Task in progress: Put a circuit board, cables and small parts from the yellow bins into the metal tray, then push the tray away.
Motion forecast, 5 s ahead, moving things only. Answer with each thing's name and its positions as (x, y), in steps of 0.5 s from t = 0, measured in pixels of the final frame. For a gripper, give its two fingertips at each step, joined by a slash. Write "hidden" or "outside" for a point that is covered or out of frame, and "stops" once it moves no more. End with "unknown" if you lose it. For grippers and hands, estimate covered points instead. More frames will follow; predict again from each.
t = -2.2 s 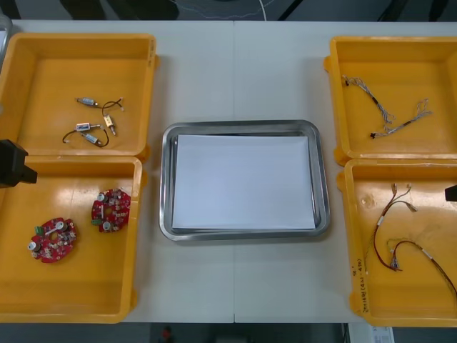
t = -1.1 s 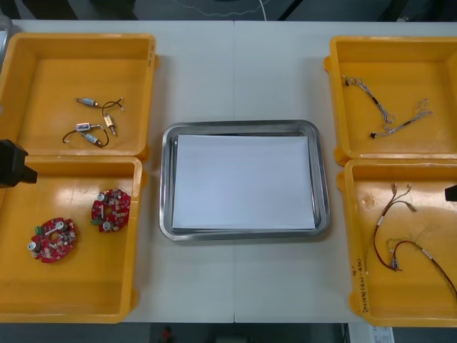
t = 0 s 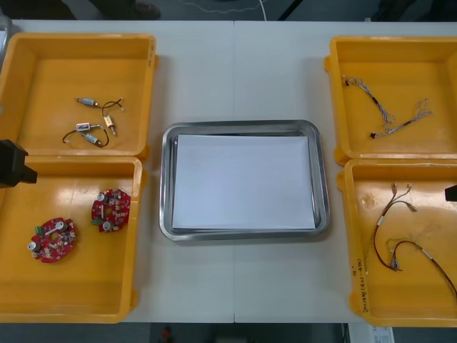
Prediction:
robot's left gripper: (33, 180)/(5, 183) (33, 180)/(5, 183) (33, 180)/(5, 183) (33, 180)/(5, 183) (33, 184)/(5, 187) (37, 182)/(10, 185) (54, 191)/(29, 194) (63, 207)/(38, 210) (68, 218)/(45, 221) (75, 224)/(52, 225) (78, 226)/(55, 227)
robot's right gripper: (446, 196)/outside (446, 196)/outside (446, 196)/outside (446, 196)/outside (448, 194)/outside (456, 207)/outside outside outside (450, 239)/outside (434, 248)/(456, 240) (429, 258)/(451, 249)

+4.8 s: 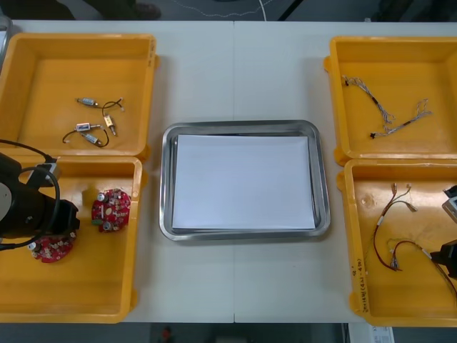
round red circuit board: (53, 240) (50, 240) (47, 240) (46, 231) (47, 209) (76, 194) (119, 183) (167, 180) (189, 193) (194, 203) (200, 209)
red, black and yellow cable: (425, 254) (425, 254) (425, 254) (425, 253) (426, 252) (424, 251) (430, 239) (446, 208) (451, 186) (448, 172) (441, 164)
robot's left gripper: (77, 225)/(54, 226) (69, 227)/(63, 227) (71, 227)/(64, 227) (62, 224)/(54, 224) (67, 202)/(60, 201) (102, 187)/(95, 184) (142, 179)/(136, 175) (191, 180)/(185, 176) (215, 194)/(209, 190) (216, 205)/(210, 201) (224, 210)/(206, 197)
robot's right gripper: (432, 255)/(454, 247) (422, 259)/(443, 251) (419, 264)/(440, 256) (418, 264)/(436, 256) (426, 259)/(427, 259) (425, 260)/(425, 260) (434, 248)/(434, 247) outside outside outside (456, 179)/outside

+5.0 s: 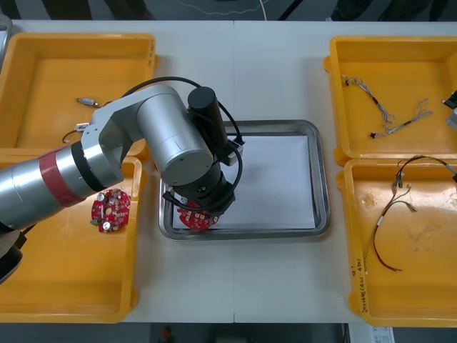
red, black and yellow cable: (441, 164) (438, 164) (420, 162) (371, 156) (304, 147) (283, 164) (265, 180) (261, 194) (262, 197) (264, 194) (264, 193)
robot's left gripper: (224, 210)/(206, 197) (215, 197)/(196, 185) (193, 168)/(171, 158) (176, 128)/(151, 123) (133, 116)/(108, 114) (103, 118)/(77, 119) (84, 117)/(59, 121) (79, 108)/(54, 109) (79, 108)/(56, 109) (92, 121)/(70, 121) (98, 130)/(77, 129)
robot's right gripper: (456, 179)/outside (452, 179)/(453, 179) (432, 175)/(432, 175) (375, 161)/(375, 160) (310, 152)/(310, 151) (271, 163)/(271, 162) (265, 180)/(265, 179) (259, 196)/(259, 195) (264, 197)/(264, 197) (266, 206)/(264, 186) (266, 207)/(263, 184)

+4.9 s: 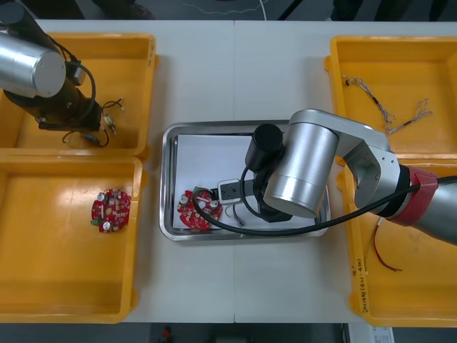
small silver solenoid with black wire: (82, 128) (82, 128) (85, 124) (89, 120) stops
robot's left gripper: (98, 129)/(76, 129) (97, 135)/(76, 134) (95, 133)/(74, 131) (90, 131)/(80, 130) (85, 131)/(85, 131) (80, 131)/(80, 131) (68, 125)/(68, 125) (63, 117)/(63, 117) (73, 117)/(50, 116) (75, 112)/(52, 110) (84, 110)/(62, 107)
robot's right gripper: (267, 207)/(264, 185) (264, 201)/(261, 178) (270, 206)/(267, 182) (271, 204)/(269, 182) (272, 193)/(272, 193) (273, 200)/(271, 179) (290, 191)/(290, 166) (302, 145)/(309, 118) (351, 122)/(365, 97) (407, 102)/(430, 84) (413, 112)/(439, 105)

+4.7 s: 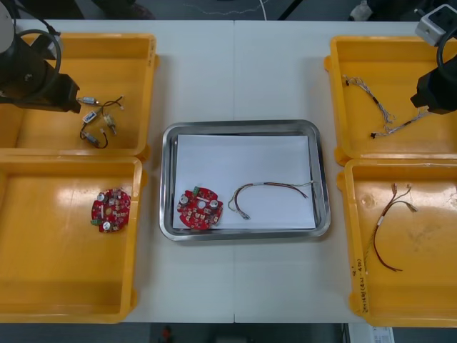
small silver solenoid with black wire: (89, 119) (89, 119) (89, 119) (89, 119) (90, 118) (90, 118) (85, 112) (76, 102) (75, 93) (124, 96) (179, 117)
small silver solenoid with black wire: (91, 101) (91, 101) (91, 101) (91, 101) (88, 99) (85, 97) stops
small silver solenoid with black wire: (109, 120) (109, 120) (109, 120) (108, 120) (107, 120) (106, 120) (103, 119) (99, 116) stops
robot's left gripper: (78, 111)/(56, 110) (87, 112)/(65, 109) (91, 116)/(70, 114) (96, 123)/(76, 121) (98, 124)/(84, 123) (96, 124)/(90, 123) (86, 118)/(79, 117) (79, 109)/(72, 108) (76, 100)/(68, 99) (123, 101)/(116, 99) (183, 121)/(175, 119)
robot's right gripper: (414, 103)/(439, 88) (416, 112)/(444, 110) (438, 118)/outside (442, 109)/outside (437, 101)/outside (428, 95)/(444, 112) (421, 108)/(434, 126) (410, 113)/(421, 131) (399, 120)/(410, 138) (396, 125)/(406, 143) (397, 130)/(399, 133)

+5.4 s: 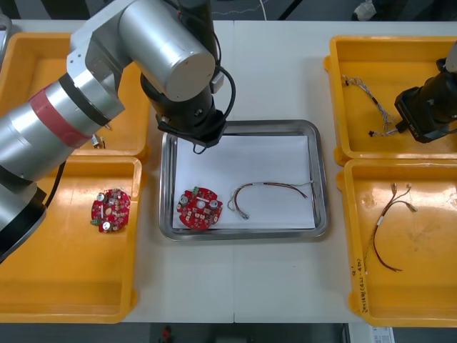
small silver solenoid with black wire: (201, 139) (201, 161) (200, 163) stops
white wire bundle with black connector: (403, 126) (409, 114) (408, 99) (406, 83) (396, 75) (367, 70) (325, 99) (289, 116) (279, 134) (276, 149) (271, 159)
robot's left gripper: (204, 141)/(197, 139) (204, 166)/(197, 164) (206, 169)/(194, 164) (208, 173)/(188, 165) (199, 147)/(177, 142) (149, 119)/(125, 117) (109, 102)/(84, 104) (92, 85)/(68, 91) (82, 82)/(59, 89) (92, 83)/(72, 91) (99, 91)/(80, 99)
robot's right gripper: (397, 131)/(398, 132) (408, 119)/(409, 119) (425, 101)/(425, 101) (418, 77)/(418, 77) (395, 76)/(396, 76) (366, 73)/(367, 73) (328, 101)/(329, 101) (293, 116)/(293, 115) (281, 130)/(281, 129) (278, 146)/(278, 146) (274, 158)/(274, 151)

